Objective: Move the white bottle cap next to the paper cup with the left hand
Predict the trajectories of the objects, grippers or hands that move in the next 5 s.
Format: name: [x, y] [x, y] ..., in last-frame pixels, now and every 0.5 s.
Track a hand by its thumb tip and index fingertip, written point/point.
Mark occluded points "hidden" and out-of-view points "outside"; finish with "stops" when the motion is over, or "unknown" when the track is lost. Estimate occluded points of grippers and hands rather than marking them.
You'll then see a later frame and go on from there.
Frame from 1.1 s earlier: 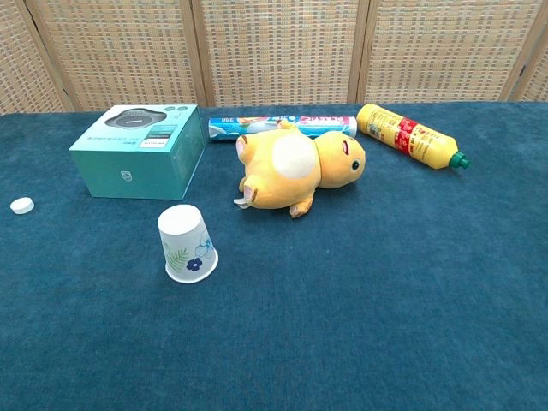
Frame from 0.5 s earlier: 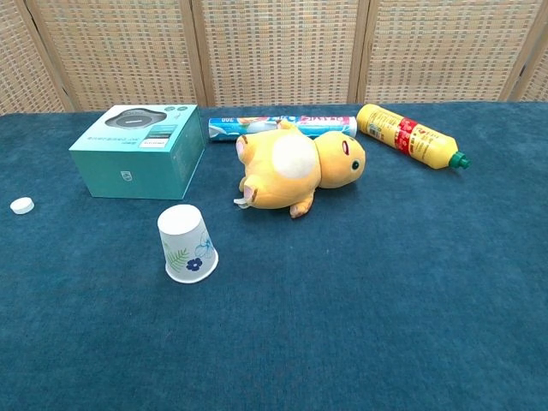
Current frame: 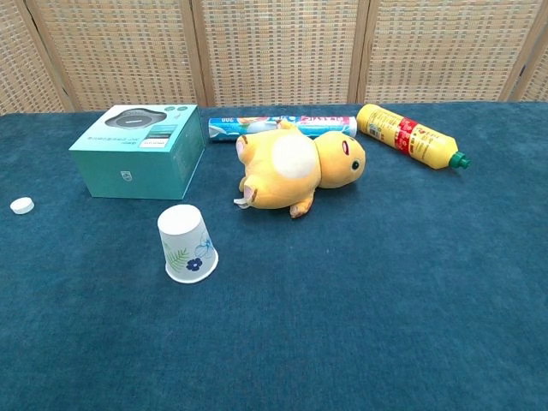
white bottle cap: [22, 205] [22, 205] [22, 205] [22, 205] [21, 206] [21, 189] [74, 156] [161, 229] [192, 292] [200, 301] [191, 302]
five-fingered robot hand: outside [16, 205]/[27, 187] [15, 209]/[25, 192] [19, 213]/[28, 195] [18, 213]/[25, 197] [19, 197]/[26, 179] [68, 168]/[81, 144] [148, 241]/[176, 218] [177, 300]/[208, 283] [185, 308]/[215, 295] [177, 309]/[205, 295]

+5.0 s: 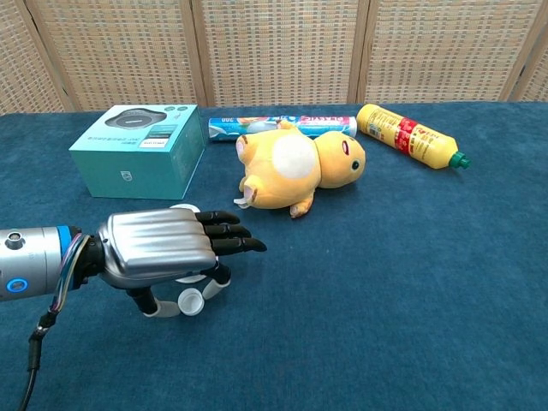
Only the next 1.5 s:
five-fingered robot hand: [177, 309]/[205, 295] [169, 314]/[234, 282] [157, 272]/[252, 193] [8, 38]/[21, 0]

